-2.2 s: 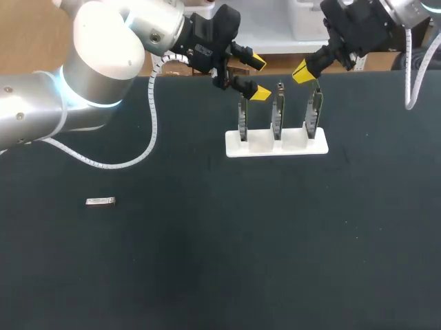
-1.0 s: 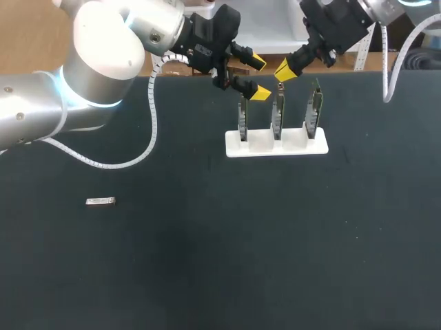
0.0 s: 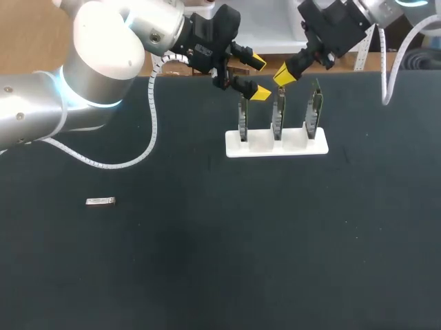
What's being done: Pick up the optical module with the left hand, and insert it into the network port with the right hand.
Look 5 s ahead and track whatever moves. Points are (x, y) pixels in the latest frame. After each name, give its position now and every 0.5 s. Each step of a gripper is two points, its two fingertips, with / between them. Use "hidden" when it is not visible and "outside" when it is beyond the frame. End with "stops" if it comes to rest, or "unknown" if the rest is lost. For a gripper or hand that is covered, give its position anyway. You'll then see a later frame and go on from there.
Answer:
robot's right gripper: (278, 82)/(277, 81) (276, 88)/(276, 88) (277, 70)/(277, 70) (299, 72)/(299, 72) (326, 87)/(326, 87) (349, 90)/(349, 90) (351, 82)/(351, 82) (345, 81)/(345, 81) (346, 82)/(346, 82) (346, 81)/(346, 81) (342, 80)/(342, 80)

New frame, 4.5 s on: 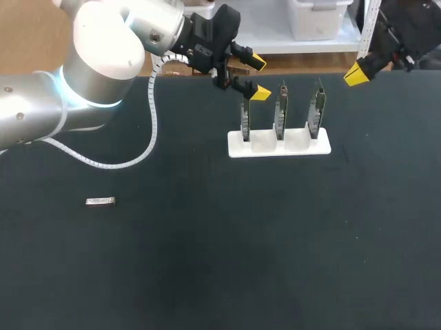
robot's left gripper: (263, 67)/(267, 94) (263, 67)/(267, 94) (263, 67)/(267, 94) (255, 49)/(259, 79) (207, 48)/(209, 82) (151, 68)/(154, 102) (159, 70)/(160, 106) (128, 86)/(130, 121) (94, 111)/(89, 146) (89, 113)/(86, 149) (81, 131)/(77, 166)
robot's right gripper: (346, 81)/(346, 81) (342, 80)/(342, 80) (346, 87)/(338, 73) (348, 92)/(336, 69) stops

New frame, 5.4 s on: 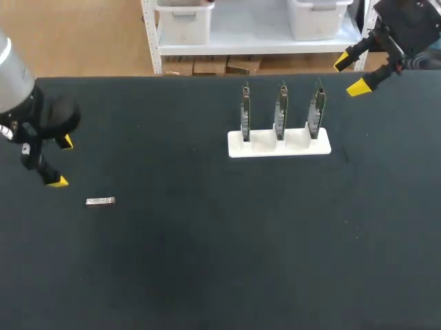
robot's left gripper: (68, 147)/(64, 181) (72, 174)/(64, 208) (77, 176)/(73, 211) (80, 185)/(75, 222) (82, 184)/(81, 220) (88, 188)/(88, 223) (92, 188)/(91, 224) (92, 192)/(91, 228) (96, 190)/(94, 226) (96, 189)/(94, 225) (96, 192)/(94, 221)

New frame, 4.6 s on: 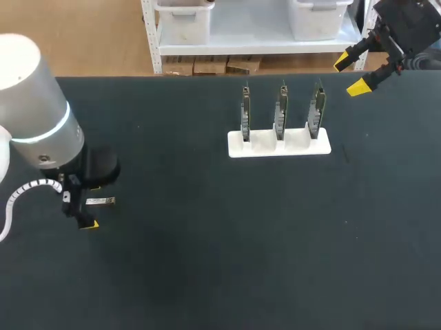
silver optical module: (101, 201) (101, 201) (105, 196) (109, 178) (111, 153) (110, 140) (137, 128) (201, 109) (224, 96) (252, 84) (282, 74)
robot's left gripper: (95, 189)/(93, 225) (95, 194)/(94, 218) (95, 203)/(95, 208) (96, 174)/(96, 178) (91, 162)/(91, 167) (106, 139)/(106, 144) (114, 134)/(113, 139) (208, 109)/(206, 115) (212, 110)/(210, 115) (248, 90)/(247, 96) (277, 79)/(276, 85)

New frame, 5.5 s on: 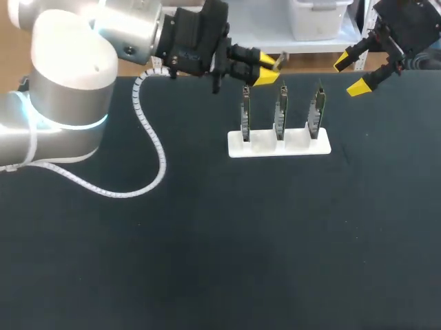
silver optical module: (279, 63) (314, 55) (327, 54) (334, 55) (334, 57) (331, 58) (329, 57) (325, 57) (325, 60) (333, 62) (331, 64)
robot's left gripper: (273, 72)/(273, 78) (307, 62)/(308, 68) (327, 63)/(328, 68) (328, 56)/(330, 61) (331, 68)/(333, 72) (329, 67)/(331, 71) (323, 63)/(325, 67) (318, 60)/(320, 64) (319, 69)/(321, 73) (328, 70)/(330, 73) (326, 71)/(328, 75)

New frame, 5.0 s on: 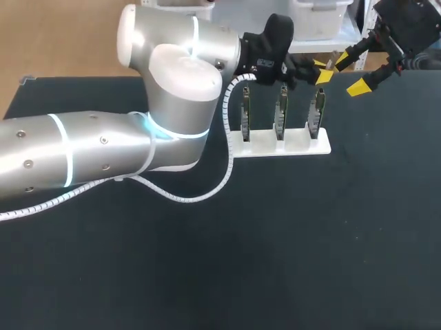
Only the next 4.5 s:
robot's right gripper: (348, 92)/(336, 69) (348, 92)/(336, 69) (348, 92)/(336, 69) (348, 92)/(336, 69) (348, 92)/(336, 69) (348, 92)/(336, 69) (348, 92)/(336, 69) (351, 90)/(340, 68) (355, 82)/(341, 57) (346, 73)/(333, 49)

